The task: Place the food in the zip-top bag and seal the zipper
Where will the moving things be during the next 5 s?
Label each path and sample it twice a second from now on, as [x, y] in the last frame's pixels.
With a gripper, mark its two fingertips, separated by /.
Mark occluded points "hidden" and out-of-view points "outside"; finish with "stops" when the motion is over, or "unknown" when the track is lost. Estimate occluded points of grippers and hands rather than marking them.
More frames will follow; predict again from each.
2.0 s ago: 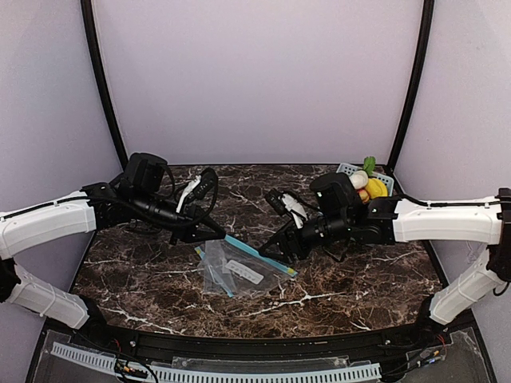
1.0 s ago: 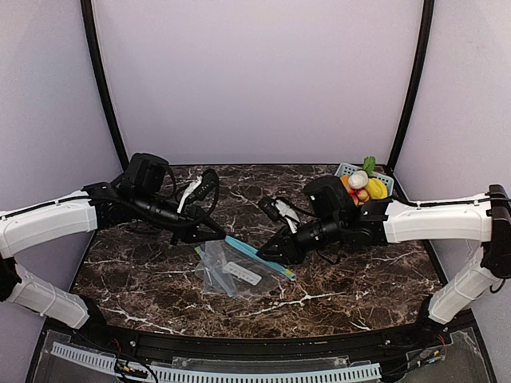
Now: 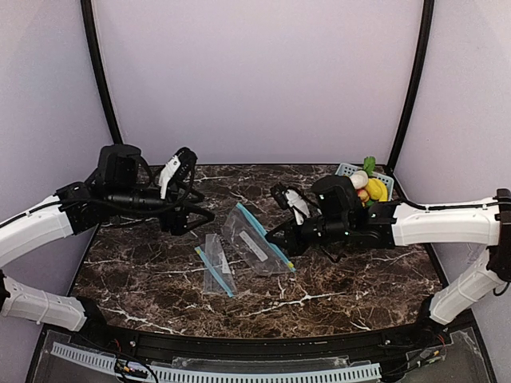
clear zip-top bag with blue zipper: [254, 243] [248, 239] [243, 235] [242, 235] [241, 235] [242, 236] [240, 236] [236, 236] [234, 237] [234, 239] [238, 233]
left gripper: [204, 197]/[215, 217] [214, 202]/[219, 213] [223, 207]/[223, 210] [231, 220]/[231, 223] [234, 225]/[234, 228] [232, 232]/[232, 234] [226, 233]/[226, 236] [225, 231]/[225, 234] [230, 231]/[230, 233] [232, 230]/[232, 232] [224, 231]/[224, 234]
right gripper: [265, 235]/[267, 239] [256, 233]/[257, 237] [247, 231]/[248, 235] [240, 231]/[241, 235] [238, 231]/[238, 235] [237, 231]/[238, 234] [240, 231]/[241, 234] [240, 231]/[241, 235] [237, 233]/[238, 237] [233, 236]/[234, 240] [247, 228]/[249, 242]

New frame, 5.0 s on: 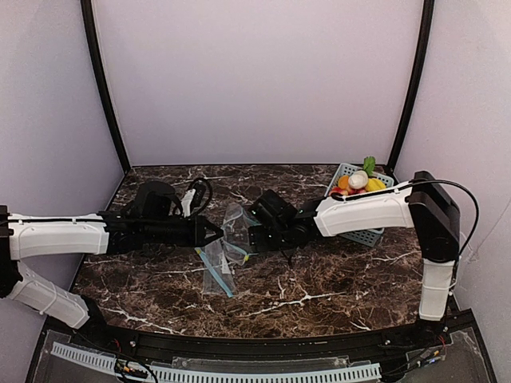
clear zip-top bag with blue zipper: [239, 233] [240, 234] [232, 226] [223, 218] [215, 213] [212, 225] [212, 227] [212, 227] [212, 227] [218, 221] [230, 209]
large orange fruit: hidden hidden hidden hidden [342, 206] [342, 206] [342, 206] [342, 206] [342, 206] [341, 200] [340, 189]
left gripper: [224, 231]/[224, 235] [224, 231]/[224, 233] [218, 222]/[218, 225] [212, 213]/[211, 216] [208, 208]/[207, 211] [214, 219]/[212, 222] [215, 221]/[213, 224] [215, 221]/[213, 224] [215, 221]/[213, 224] [219, 215]/[217, 218] [226, 203]/[225, 206]
right gripper: [248, 227]/[250, 243] [251, 227]/[253, 245] [273, 215]/[275, 233] [296, 203]/[296, 220] [317, 192]/[316, 210] [329, 194]/[328, 211] [328, 196]/[329, 213] [327, 197]/[329, 214] [329, 198]/[331, 214] [329, 193]/[330, 206] [329, 183]/[328, 192]

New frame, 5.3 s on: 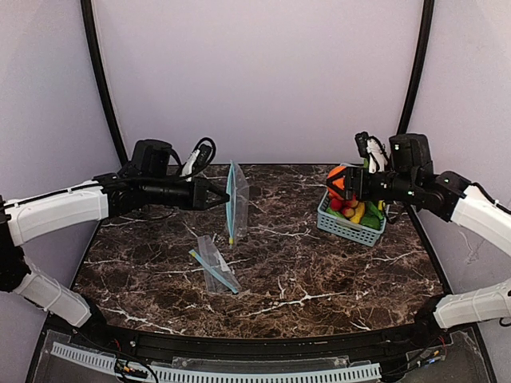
clear zip-top bag with blue zipper: [237, 202] [242, 217] [244, 233] [247, 240] [247, 243] [240, 243] [233, 243] [240, 239] [240, 241] [244, 242] [239, 238]
large orange fruit: [339, 182] [299, 196] [260, 210] [242, 217] [232, 217] [236, 218] [244, 220] [266, 218] [345, 199] [359, 210] [356, 211]
left gripper: [230, 196]/[230, 199] [234, 212]/[234, 214] [236, 228]/[236, 230] [236, 233]/[236, 235] stops
right gripper: [328, 177]/[327, 184] [288, 192]/[286, 198] [249, 207]/[247, 212] [232, 213]/[229, 218] [222, 214]/[219, 219] [226, 214]/[223, 220] [236, 217]/[233, 223] [257, 215]/[254, 220] [334, 192]/[335, 203] [347, 197]/[348, 209] [327, 187]/[327, 200]

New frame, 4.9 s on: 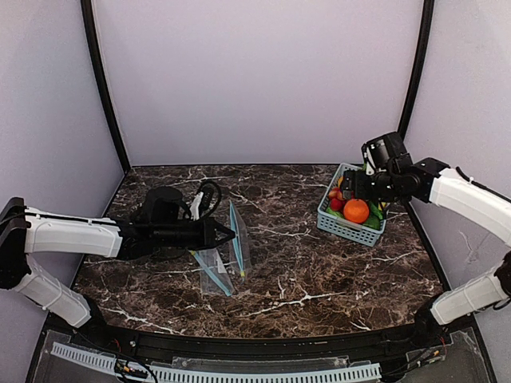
clear zip-top bag with blue zipper: [239, 239] [239, 237] [242, 237] [244, 239] [236, 238] [238, 236] [237, 236] [236, 236] [245, 228] [245, 230] [245, 232]
left gripper: [236, 233]/[236, 236] [236, 231]/[236, 234] [235, 230]/[235, 232] [235, 230]/[235, 232] [235, 229]/[235, 232] [234, 230]/[234, 232] [233, 231]/[233, 233] [229, 234]/[229, 236] [225, 228]/[225, 233] [231, 225]/[231, 233] [237, 221]/[237, 234]
right gripper: [342, 180]/[342, 193] [270, 211]/[268, 224] [232, 226]/[231, 239] [232, 228]/[238, 242] [235, 228]/[241, 243] [236, 230]/[239, 242] [236, 233]/[239, 241] [241, 230]/[242, 234] [239, 225]/[241, 229] [238, 228]/[240, 231] [237, 231]/[238, 234]

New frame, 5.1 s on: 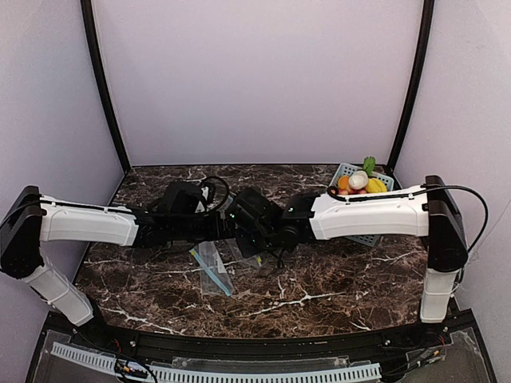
clear zip-top bag with blue zipper: [245, 232] [247, 233] [246, 237] [245, 234] [242, 234] [240, 233] [238, 235] [237, 234] [236, 234] [233, 234] [229, 235]
left gripper: [238, 221]/[238, 234] [236, 231]/[233, 244] [229, 244]/[229, 248] [230, 239]/[229, 242] [232, 225]/[230, 229] [229, 227]/[228, 231] [227, 218]/[225, 223] [224, 218]/[222, 222] [221, 219]/[220, 222] [218, 219]/[216, 222] [215, 220]/[213, 223]
right gripper: [236, 231]/[238, 235] [237, 232]/[239, 235] [241, 231]/[243, 234] [246, 227]/[247, 230] [243, 230]/[245, 233] [241, 232]/[243, 235] [238, 235]/[239, 238] [237, 234]/[238, 237] [236, 233]/[238, 237] [237, 231]/[239, 239] [241, 227]/[243, 242]

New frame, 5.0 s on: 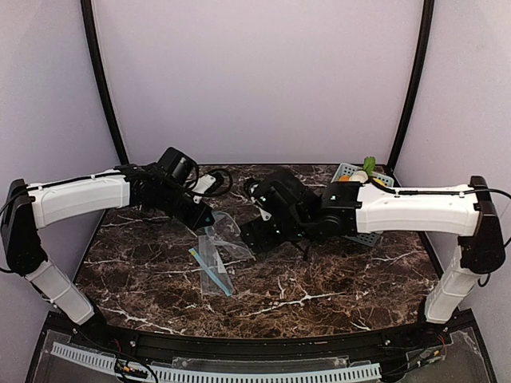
large orange fruit: hidden [356, 211] [356, 211] [356, 211] [356, 211] [356, 210] [348, 183] [274, 216] [233, 225] [221, 229] [227, 228]
right gripper: [241, 227]/[244, 242] [294, 201]/[297, 219] [333, 196]/[336, 214] [340, 196]/[343, 212] [343, 197]/[345, 212] [345, 199]/[346, 213] [339, 178]/[338, 187] [263, 211]/[260, 218] [223, 220]/[220, 228] [211, 224]/[209, 233] [216, 224]/[216, 235]

